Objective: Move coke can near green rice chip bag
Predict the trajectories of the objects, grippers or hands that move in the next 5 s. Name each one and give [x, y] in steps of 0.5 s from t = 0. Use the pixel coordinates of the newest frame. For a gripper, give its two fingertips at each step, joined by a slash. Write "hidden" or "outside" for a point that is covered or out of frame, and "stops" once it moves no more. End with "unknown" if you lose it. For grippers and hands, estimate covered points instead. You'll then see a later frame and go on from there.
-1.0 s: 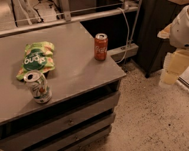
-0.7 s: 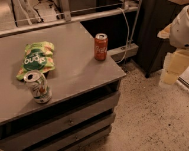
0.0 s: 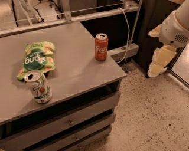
robot gripper with yellow fingers: [151, 75]/[149, 34] [135, 67]/[136, 32] [120, 62]/[123, 28] [118, 61]/[122, 28] [114, 59]/[119, 27] [106, 56]/[111, 25] [101, 56]/[107, 28] [100, 53]/[104, 33] [98, 50]/[101, 37] stops

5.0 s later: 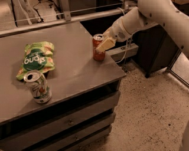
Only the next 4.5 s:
red coke can: [99, 47] [92, 46] [83, 41] [75, 38] [67, 39] [62, 43] [57, 46] stops
robot gripper with yellow fingers: [97, 50]/[101, 37] [91, 48]/[94, 35] [82, 43]/[85, 31] [74, 40]/[76, 28] [67, 41]/[69, 29] [61, 45]/[63, 32] [56, 48]/[58, 35] [56, 48]/[57, 34] [57, 52]/[55, 32] [64, 54]/[61, 26]

